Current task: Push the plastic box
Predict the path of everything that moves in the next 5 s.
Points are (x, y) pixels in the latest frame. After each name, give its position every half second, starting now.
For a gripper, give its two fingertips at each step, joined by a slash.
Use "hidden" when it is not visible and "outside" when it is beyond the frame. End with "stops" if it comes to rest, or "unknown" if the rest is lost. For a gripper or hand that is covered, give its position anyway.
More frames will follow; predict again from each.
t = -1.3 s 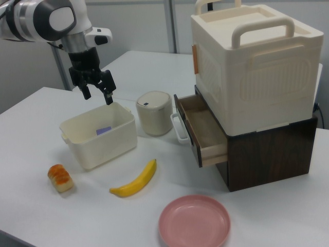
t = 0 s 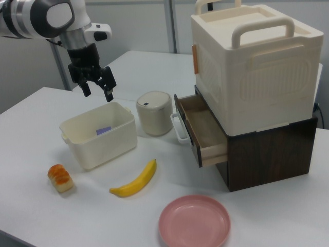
cream open plastic box: (99, 135) (99, 135) (99, 135) (99, 135) (99, 135) (99, 135) (99, 135) (98, 132) (97, 130) (96, 127) (95, 123)
gripper: (110, 100)/(90, 96) (106, 101)/(86, 96) (104, 100)/(80, 97) (113, 107)/(86, 113) (122, 120)/(96, 129) (120, 135)/(96, 144) (120, 136)/(96, 146) (118, 134)/(95, 144) (113, 133)/(91, 142) (115, 127)/(93, 137) (112, 125)/(90, 134)

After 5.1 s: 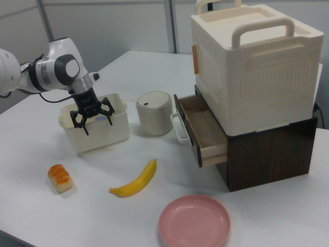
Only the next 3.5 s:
gripper: (110, 125)/(89, 134) (111, 123)/(89, 132) (116, 105)/(92, 113) (102, 95)/(81, 94) (107, 101)/(89, 96) (105, 104)/(87, 98) stops

